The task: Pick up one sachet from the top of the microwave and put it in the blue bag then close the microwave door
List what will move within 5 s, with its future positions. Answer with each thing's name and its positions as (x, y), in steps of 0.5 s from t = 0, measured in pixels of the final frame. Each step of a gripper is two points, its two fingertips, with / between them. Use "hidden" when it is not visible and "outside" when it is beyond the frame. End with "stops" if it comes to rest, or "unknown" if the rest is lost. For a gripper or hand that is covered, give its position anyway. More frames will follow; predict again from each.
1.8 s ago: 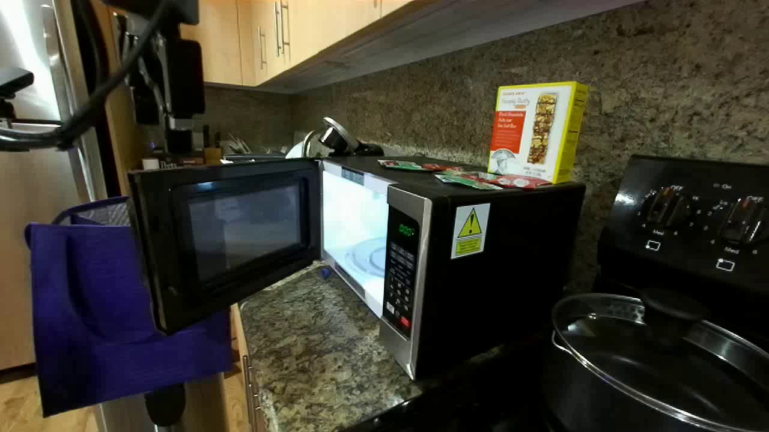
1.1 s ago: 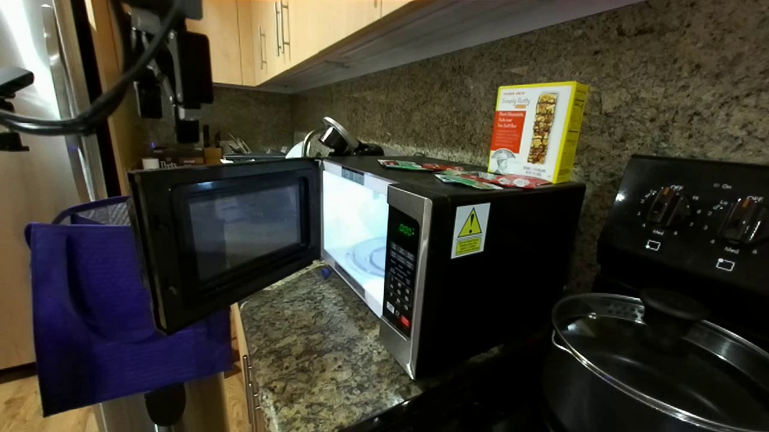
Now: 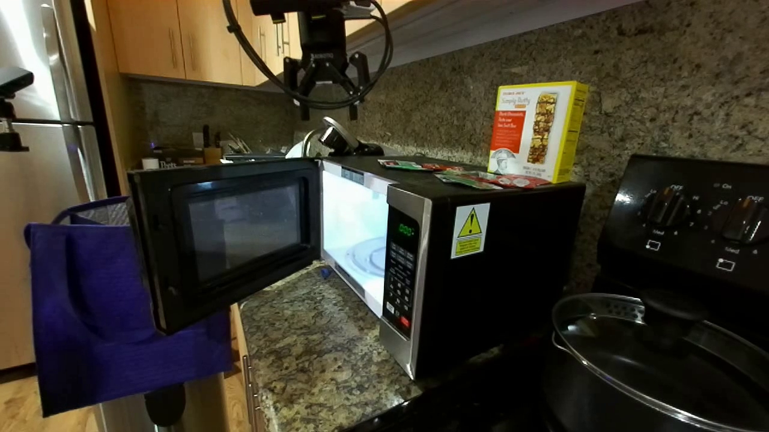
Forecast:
gripper: (352, 121)/(309, 122) (360, 126)/(318, 128) (383, 135)/(345, 140) (394, 153)/(357, 159) (400, 156)/(364, 162) (408, 157)/(371, 162) (399, 161)/(378, 163) (390, 164)/(387, 164) (396, 163)/(386, 164) (406, 147)/(377, 150) (399, 146)/(362, 146)

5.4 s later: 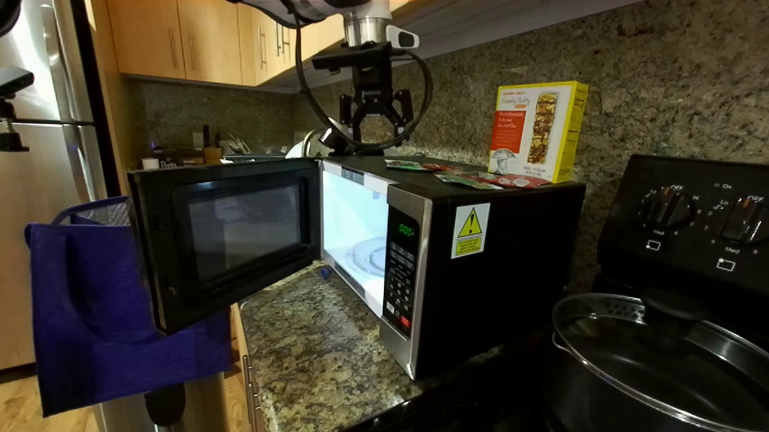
gripper: (397, 147)/(361, 147) (388, 148)/(352, 147) (390, 149)/(354, 147) (398, 147)/(363, 146) (396, 147)/(363, 146) (391, 150)/(360, 148) (388, 153)/(357, 150) (388, 153)/(357, 151) (388, 153)/(357, 151) (396, 162)/(366, 159) (411, 165)/(382, 162)

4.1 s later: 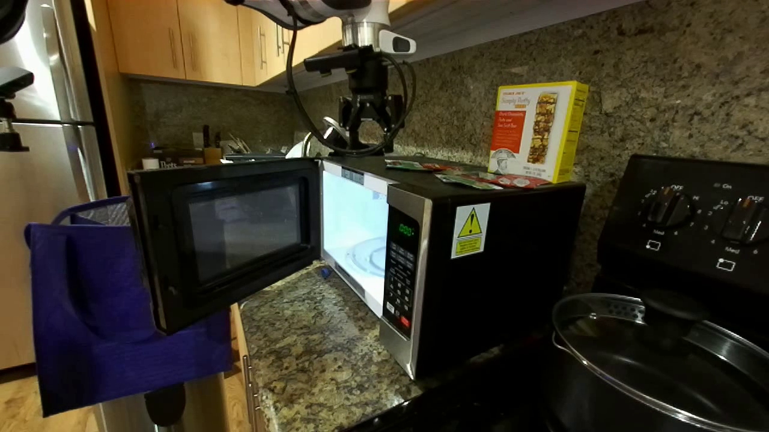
red and green sachet: (400, 163) (400, 163) (400, 163) (400, 163) (399, 163) (399, 163) (386, 162) (382, 161) (379, 161) (375, 161) (373, 160)
gripper: (388, 153)/(357, 151) (402, 166)/(371, 163) (414, 166)/(386, 163) (420, 170)/(396, 165) (418, 183)/(409, 180) (404, 180)/(401, 180) (377, 156)/(375, 155) (377, 139)/(367, 138) (387, 152)/(361, 148) (387, 167)/(356, 159) (388, 169)/(363, 161)

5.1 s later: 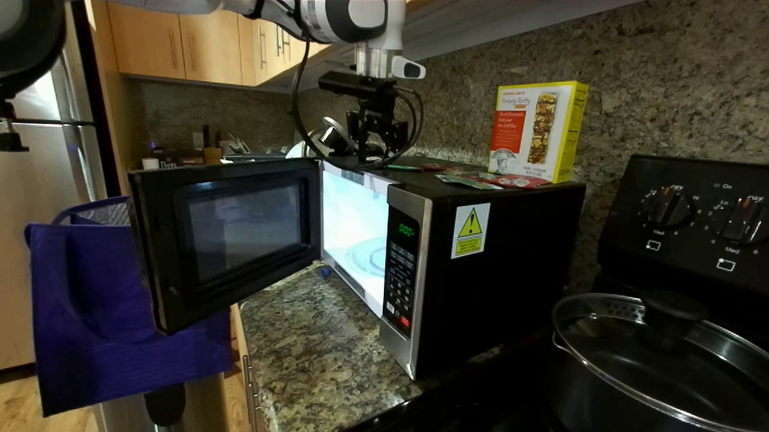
gripper: (385, 169)/(364, 162) (372, 165)/(367, 163) (372, 164)/(369, 163) (380, 166)/(367, 160) (386, 166)/(357, 155) (386, 166)/(356, 155) (361, 177)/(329, 164) (348, 177)/(315, 163) (350, 155)/(315, 146) (355, 133)/(320, 130) (376, 151)/(341, 149)

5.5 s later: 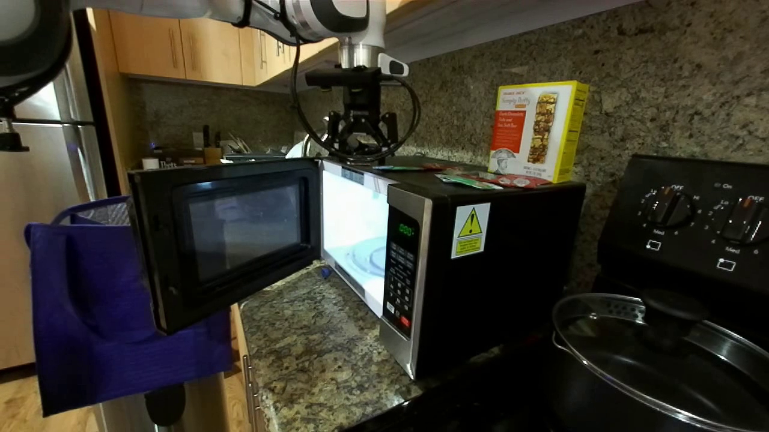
red and green sachet: (362, 161) (362, 161) (362, 160) (345, 150) (326, 137) (306, 122) (285, 146) (265, 154) (223, 158) (171, 169) (154, 182)
black microwave door: (233, 238) (233, 238) (233, 238) (233, 238) (233, 238) (233, 238) (230, 237) (224, 221) (220, 224) (234, 238) (265, 246)
gripper: (380, 166)/(345, 163) (375, 167)/(351, 165) (365, 167)/(359, 166) (350, 163)/(347, 162) (325, 154)/(323, 154) (311, 131)/(308, 131) (288, 164)/(285, 163) (277, 165)/(274, 165) (233, 158)/(230, 158) (177, 171)/(173, 172) (166, 181)/(162, 182)

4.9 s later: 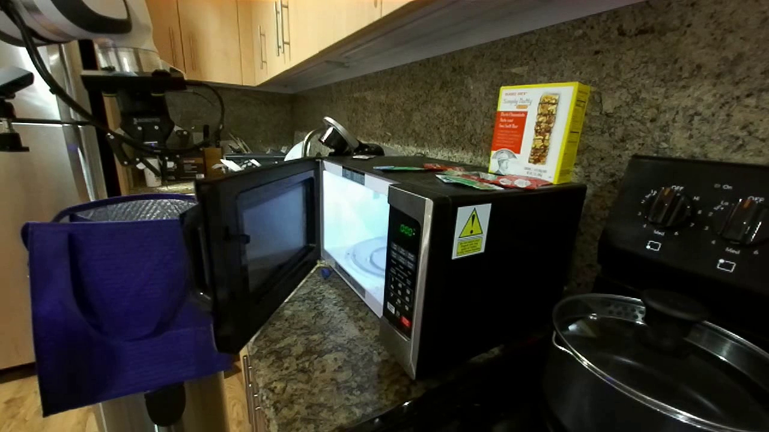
red and green sachet: (154, 180) (154, 193) (151, 207) (147, 217) hidden hidden hidden hidden hidden hidden hidden
black microwave door: (258, 246) (306, 244) (335, 244) (333, 245) (321, 248) (319, 248) (320, 248) (320, 248) (320, 248) (332, 245) (339, 243)
gripper: (166, 181)/(162, 181) (167, 192)/(163, 192) (155, 209)/(151, 210) (156, 234)/(152, 234) (181, 249)/(160, 253) (191, 214)/(150, 222) (194, 158)/(148, 166) (237, 175)/(188, 181) (268, 195)/(217, 203) (300, 208)/(250, 215) (309, 209)/(260, 217)

